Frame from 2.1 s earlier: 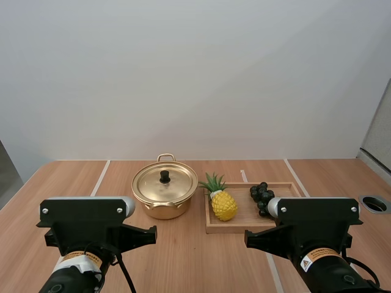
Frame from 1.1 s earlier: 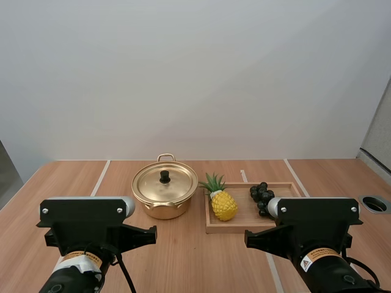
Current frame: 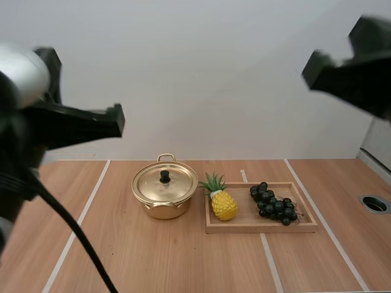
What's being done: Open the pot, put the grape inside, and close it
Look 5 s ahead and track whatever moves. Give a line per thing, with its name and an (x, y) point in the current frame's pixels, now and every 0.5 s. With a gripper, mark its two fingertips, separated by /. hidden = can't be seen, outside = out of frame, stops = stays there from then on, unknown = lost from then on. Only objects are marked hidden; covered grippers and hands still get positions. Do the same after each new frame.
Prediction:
robot's left gripper: (38, 50)/(38, 50) outside outside (91, 7)/(123, 13) (100, 16)/(141, 28) (148, 112)/(174, 122) (161, 143)/(181, 159) (162, 161)/(180, 175) (160, 164)/(178, 178) (160, 169)/(178, 183) (164, 173)/(171, 178)
robot's right gripper: (364, 19)/(364, 19) outside outside outside outside (291, 28)/(340, 20) (289, 46)/(336, 36) (289, 48)/(336, 37) (288, 53)/(335, 42) stops

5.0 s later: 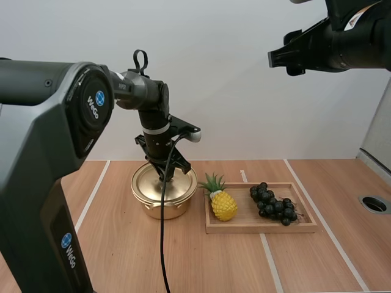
gold pot lid with black knob: (164, 181) (161, 140) (149, 40) hidden hidden hidden hidden hidden hidden hidden hidden
bunch of dark grapes: (274, 204) (274, 204) (274, 204) (274, 204) (274, 204) (274, 204) (274, 204) (274, 204) (276, 206) (281, 192) (282, 101)
robot's left gripper: (164, 173)/(171, 178) (159, 127)/(167, 132) outside outside outside outside outside outside outside outside outside
robot's right gripper: (288, 54)/(335, 43) (288, 52)/(335, 42) (279, 80)/(321, 73) (264, 141)/(298, 135) (260, 177)/(288, 168) (261, 196)/(283, 184) (261, 205)/(281, 193) (258, 215)/(278, 204) (261, 215)/(275, 207) (267, 198)/(278, 190) (264, 91)/(279, 85)

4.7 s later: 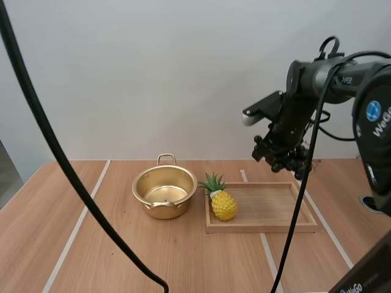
bunch of dark grapes: (283, 158) (281, 62) (236, 39) (184, 72) (164, 124) (159, 158) (161, 176) (164, 184) (165, 188) (165, 189) (163, 191)
robot's right gripper: (269, 160)/(281, 152) (264, 47)/(281, 43) (219, 24)/(234, 26) (164, 63)/(176, 63) (141, 119)/(152, 116) (152, 167)/(161, 163) (152, 176)/(160, 172) (156, 185)/(163, 181) (162, 195)/(168, 191) (165, 197)/(171, 192) (157, 201)/(177, 189)

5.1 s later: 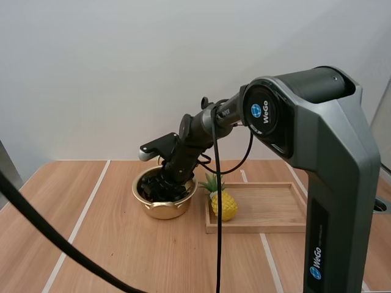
gold pot lid with black knob: hidden hidden hidden hidden hidden (137, 67) (151, 111) (159, 145) (161, 167) (162, 177) (163, 180)
robot's left gripper: outside outside outside outside outside (119, 33)/(133, 40) (148, 105)/(157, 111) (158, 137)/(166, 142) (161, 159)/(168, 164) (162, 168)/(168, 173) (163, 172)/(169, 177)
robot's right gripper: (155, 198)/(175, 186) (148, 145)/(172, 135) (227, 43)/(260, 37) outside outside outside outside outside outside outside outside

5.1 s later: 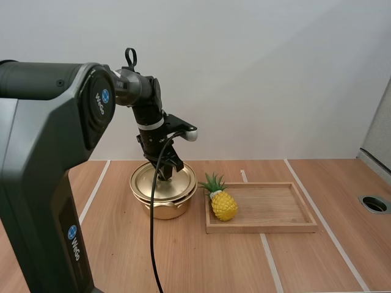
robot's left gripper: (163, 173)/(169, 177) (166, 174)/(172, 179) (167, 176)/(172, 180) (162, 163)/(180, 174) (149, 69)/(173, 83) outside outside outside outside outside (103, 151)/(103, 151)
robot's right gripper: outside outside outside outside outside outside outside outside outside (329, 89)/(329, 89) (290, 172)/(290, 172)

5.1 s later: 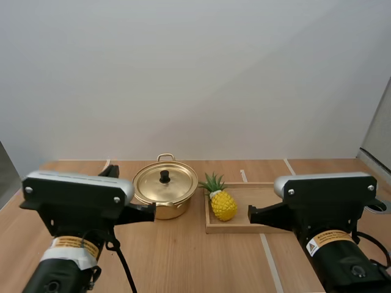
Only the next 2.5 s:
robot's left gripper: (113, 173)/(113, 173) (109, 203)/(109, 203) (108, 209)/(108, 209) (116, 211)/(116, 211) (120, 207)/(120, 207) (120, 206)/(120, 206)
robot's right gripper: (286, 185)/(286, 185) (282, 215)/(282, 215) (283, 218)/(283, 218) stops

